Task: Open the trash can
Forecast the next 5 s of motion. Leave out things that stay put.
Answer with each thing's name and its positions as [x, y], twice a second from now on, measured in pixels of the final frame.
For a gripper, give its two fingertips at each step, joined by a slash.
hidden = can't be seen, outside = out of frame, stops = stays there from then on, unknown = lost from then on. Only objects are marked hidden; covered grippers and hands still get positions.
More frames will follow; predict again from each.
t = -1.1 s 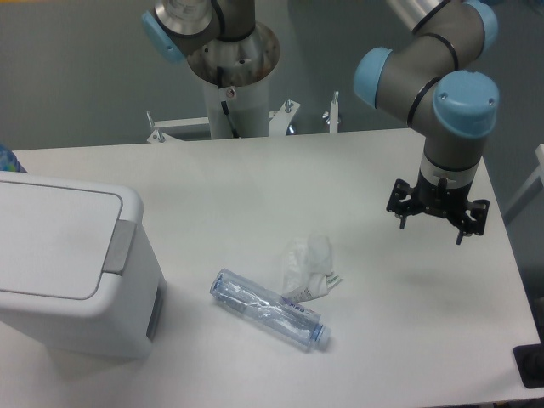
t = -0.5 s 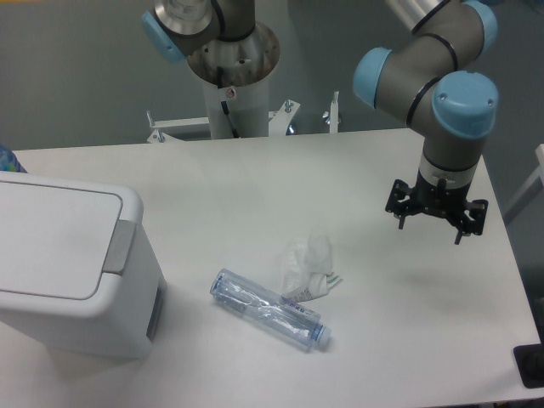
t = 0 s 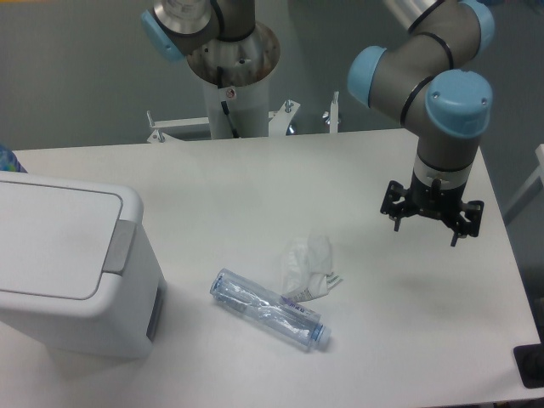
gripper: [452, 240]/[400, 226] [429, 249]/[376, 238] [384, 265]/[330, 261] [326, 282]/[270, 282] [253, 276]/[189, 273] [199, 259]/[131, 251] stops

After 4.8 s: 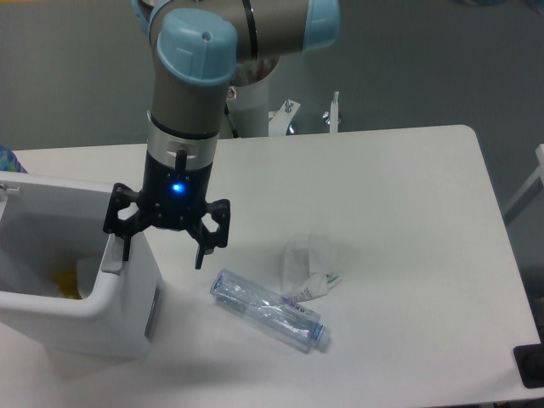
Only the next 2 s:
gripper: [196, 263]/[131, 255] [223, 262]/[158, 257] [345, 241]/[286, 252] [436, 225]/[379, 228] [468, 223]/[413, 214]

